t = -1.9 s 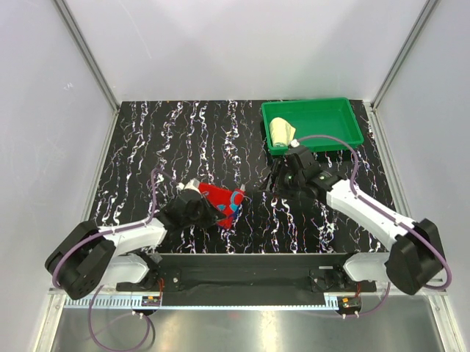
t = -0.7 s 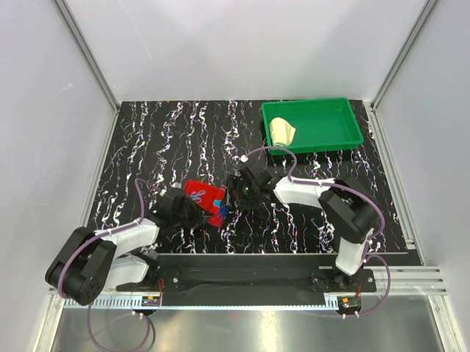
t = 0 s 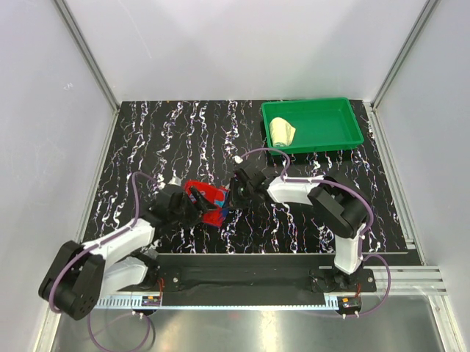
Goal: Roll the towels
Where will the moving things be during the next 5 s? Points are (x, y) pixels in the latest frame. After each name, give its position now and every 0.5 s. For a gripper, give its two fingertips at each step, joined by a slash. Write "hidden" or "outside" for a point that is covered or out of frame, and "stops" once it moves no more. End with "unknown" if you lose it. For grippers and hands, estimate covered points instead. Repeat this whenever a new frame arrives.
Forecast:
red and blue towel: (207, 202) (217, 206) (221, 209) (223, 210) (225, 211) (225, 211) (225, 210) (228, 209) (226, 210) (221, 209) (218, 209)
robot's left gripper: (202, 218)/(216, 207) (203, 212)/(223, 211) (229, 218)/(249, 227) (243, 221)/(257, 230) (242, 225)/(251, 231) (246, 227)/(247, 227) (241, 226)/(241, 226) (239, 220)/(239, 220) (231, 226)/(231, 226) (228, 220)/(228, 219) (228, 223)/(228, 223)
robot's right gripper: (225, 208)/(226, 208) (238, 209)/(239, 210) (245, 212)/(246, 212) (246, 211)/(247, 211) (247, 211)/(248, 211) (247, 213)/(248, 213) (258, 197)/(278, 197) (264, 192)/(283, 194) (249, 201)/(264, 204) (233, 214)/(246, 215) (226, 212)/(237, 213)

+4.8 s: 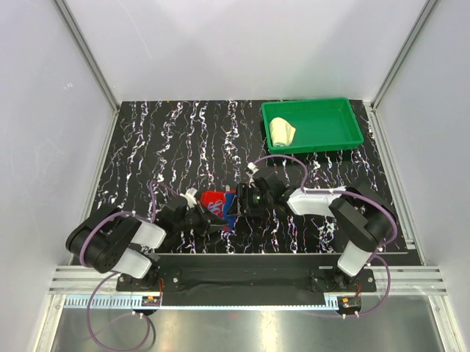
red and blue towel: (219, 209) (218, 209) (223, 208) (235, 213) (238, 214) (238, 214) (239, 213) (241, 211) (236, 211) (231, 212) (229, 211)
robot's left gripper: (228, 223)/(228, 223) (229, 222)/(229, 222) (225, 222)/(230, 216) (221, 214)/(234, 214) (242, 222)/(258, 230) (251, 223)/(259, 227) (248, 223)/(252, 225) (239, 227)/(243, 228) (232, 224)/(235, 224) (230, 223)/(232, 222) (227, 222)/(228, 220)
robot's right gripper: (228, 213)/(241, 214) (226, 212)/(229, 213) (234, 210)/(237, 210) (246, 213)/(249, 213) (250, 215)/(253, 214) (251, 216)/(254, 215) (249, 216)/(257, 215) (266, 185)/(287, 186) (261, 199)/(278, 203) (236, 210)/(249, 213) (231, 215)/(235, 216)

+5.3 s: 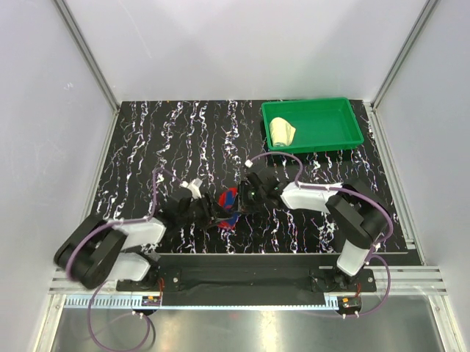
red and blue towel: (229, 208) (233, 207) (237, 206) (239, 206) (243, 205) (245, 203) (244, 204) (244, 205) (249, 194) (283, 129) (304, 124)
robot's left gripper: (223, 221)/(232, 216) (217, 220)/(239, 223) (229, 217)/(252, 226) (237, 219)/(244, 222) (240, 219)/(246, 222) (237, 217)/(243, 218) (239, 216)/(244, 216) (240, 217)/(244, 216) (241, 217)/(245, 216) (239, 221)/(246, 220) (242, 221)/(248, 221)
robot's right gripper: (231, 211)/(235, 212) (237, 213)/(241, 213) (240, 215)/(244, 215) (242, 215)/(245, 215) (246, 210)/(266, 210) (258, 192)/(280, 196) (243, 204)/(259, 210) (237, 205)/(251, 211) (242, 206)/(245, 207) (287, 110)/(291, 111) (303, 126)/(306, 126)

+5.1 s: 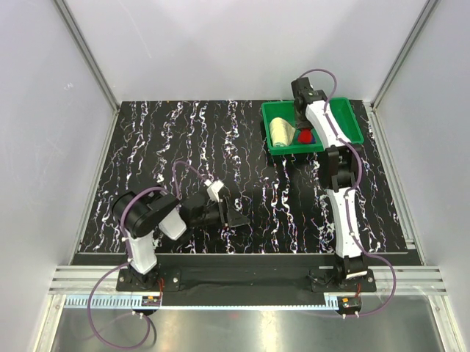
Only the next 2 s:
red and blue towel: (306, 131) (297, 131) stops
robot's right gripper: (304, 130)/(307, 130) (291, 137)/(294, 137) (285, 136)/(298, 136) (286, 130)/(305, 130) (287, 123)/(307, 125)

